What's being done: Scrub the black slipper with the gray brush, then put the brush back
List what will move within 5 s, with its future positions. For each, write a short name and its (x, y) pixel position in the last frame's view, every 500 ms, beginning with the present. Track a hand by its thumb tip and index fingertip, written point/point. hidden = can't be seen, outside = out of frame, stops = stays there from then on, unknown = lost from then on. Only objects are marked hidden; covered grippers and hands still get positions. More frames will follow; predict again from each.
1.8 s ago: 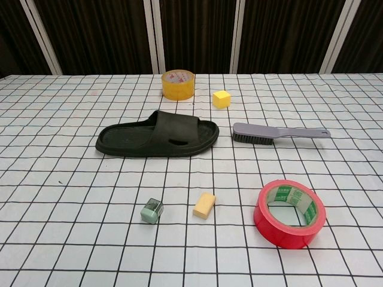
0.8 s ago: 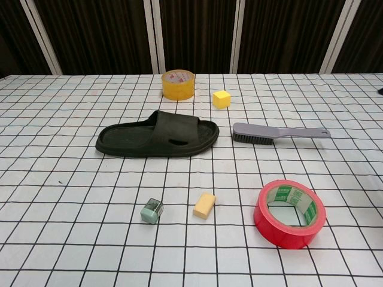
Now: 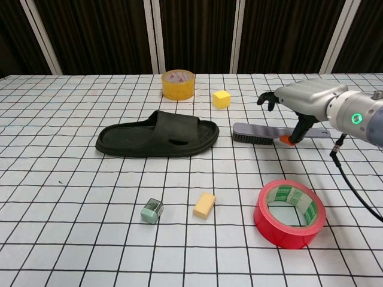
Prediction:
gray brush: (276, 133) (276, 133) (276, 133) (276, 133) (277, 134) (277, 133) (260, 124) (216, 116) (179, 115) (171, 112) (195, 116)
left robot hand: outside outside outside outside outside outside outside (50, 170)/(82, 114) (81, 167)/(111, 122) (90, 170)/(119, 130) (86, 172)/(113, 134)
right robot hand: (281, 139)/(258, 103) (255, 139)/(236, 108) (256, 140)/(239, 114) (256, 141)/(242, 119) (254, 141)/(244, 124) (254, 139)/(246, 123) (237, 131)/(228, 114) (195, 123)/(186, 105) (159, 120)/(151, 102) (150, 116)/(144, 98) (173, 118)/(167, 101)

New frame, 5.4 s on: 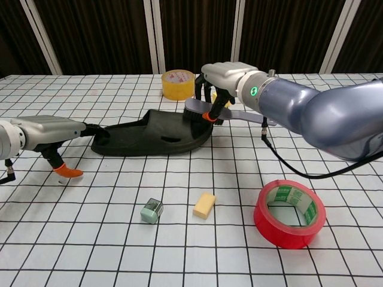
gray brush: (226, 114) (200, 123) (193, 123) (216, 125) (222, 115) (263, 115) (300, 132) (326, 146) (324, 142) stops
left robot hand: (82, 173)/(109, 136) (88, 175)/(114, 139) (88, 176)/(115, 139) (87, 174)/(113, 137) (92, 173)/(118, 126) (57, 151)/(72, 78) (24, 150)/(35, 75) (0, 155)/(10, 83) (0, 154)/(8, 81) outside outside
right robot hand: (203, 115)/(198, 99) (178, 125)/(171, 108) (172, 128)/(165, 110) (194, 127)/(189, 108) (202, 118)/(196, 98) (242, 121)/(234, 101) (278, 140)/(266, 119) (302, 155)/(286, 131) (298, 144)/(272, 113) (300, 136)/(271, 100) outside

